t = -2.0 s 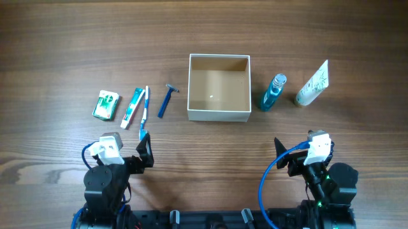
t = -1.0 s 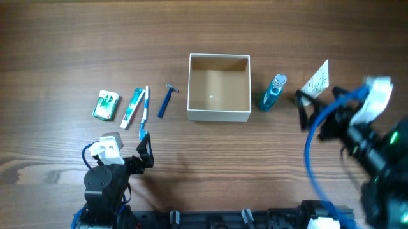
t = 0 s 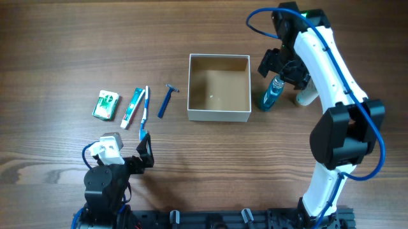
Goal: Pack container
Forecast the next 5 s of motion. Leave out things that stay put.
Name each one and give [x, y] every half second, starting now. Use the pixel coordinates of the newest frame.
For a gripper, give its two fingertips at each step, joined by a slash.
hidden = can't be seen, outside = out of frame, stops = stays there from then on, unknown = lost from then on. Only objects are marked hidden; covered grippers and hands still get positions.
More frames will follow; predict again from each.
blue mouthwash bottle: [272, 93] [273, 94] [262, 78] [244, 78] [241, 76] [242, 75] hidden hidden hidden hidden [241, 73]
white lotion tube: [314, 85] [314, 85] [314, 85] [314, 85] [314, 85] [314, 85] [286, 85] [251, 85] [232, 86] [236, 88] [239, 90]
robot's right gripper: [268, 78]/[295, 89] [274, 87]/[284, 90] [280, 69]/[294, 71] [234, 75]/[245, 74] [234, 69]/[260, 69] [327, 48]/[358, 66] [317, 81]/[318, 81] [252, 91]/[253, 91] [240, 83]/[241, 83] [248, 85]/[250, 85] [242, 78]/[269, 80]

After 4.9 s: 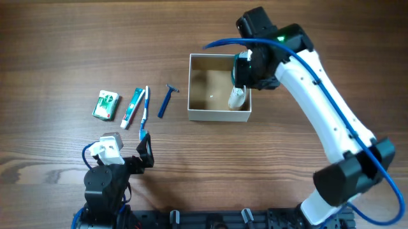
green soap pack: [106, 105] [106, 105] [106, 105] [106, 105] [107, 105] [114, 104] [116, 103] [126, 98] [202, 89] [220, 92] [221, 93]
robot's left gripper: [117, 137]/[148, 135] [118, 136]/[148, 135] [93, 112]/[130, 104] [89, 103]/[120, 100] [89, 102]/[114, 104] [103, 99]/[119, 96] [108, 105]/[126, 100] [119, 109]/[129, 107] [215, 81]/[225, 83] [137, 82]/[166, 79] [129, 110]/[138, 107]
robot's right gripper: [240, 84]/[258, 85] [351, 52]/[379, 83] [344, 51]/[372, 82] stops

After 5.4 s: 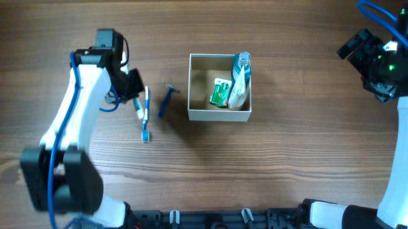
small toothpaste tube: [136, 99] [177, 93] [219, 87] stops
blue and white toothbrush: [146, 114] [146, 114] [146, 114] [175, 102] [204, 90] [215, 86] stops
blue razor: [166, 101] [166, 101] [166, 101] [166, 101] [166, 101] [166, 101] [166, 101] [164, 103] [189, 87] [202, 86] [200, 92]
robot's left gripper: [135, 96]/[136, 96] [207, 78]/[216, 79] [132, 104]/[152, 102] [145, 115]/[145, 115] [214, 61]/[214, 61] [149, 64]/[180, 66] [154, 96]/[172, 98] [162, 100]/[164, 101] [192, 57]/[193, 57] [171, 63]/[208, 68] [70, 106]/[121, 105]

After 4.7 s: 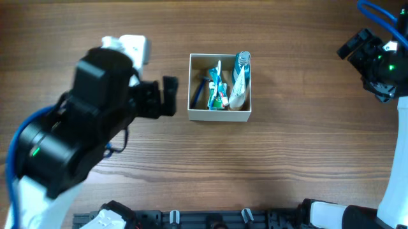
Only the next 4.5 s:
robot's left gripper: [132, 76]/[176, 82] [79, 101]/[123, 95] [104, 123]/[139, 120] [115, 135]/[147, 133] stops
robot's right gripper: [344, 52]/[372, 82] [344, 52]/[372, 82] [344, 52]/[372, 82] [344, 52]/[372, 82] [344, 52]/[372, 82] [351, 53]/[382, 80] [294, 130]/[329, 128] [289, 133]/[321, 133] stops

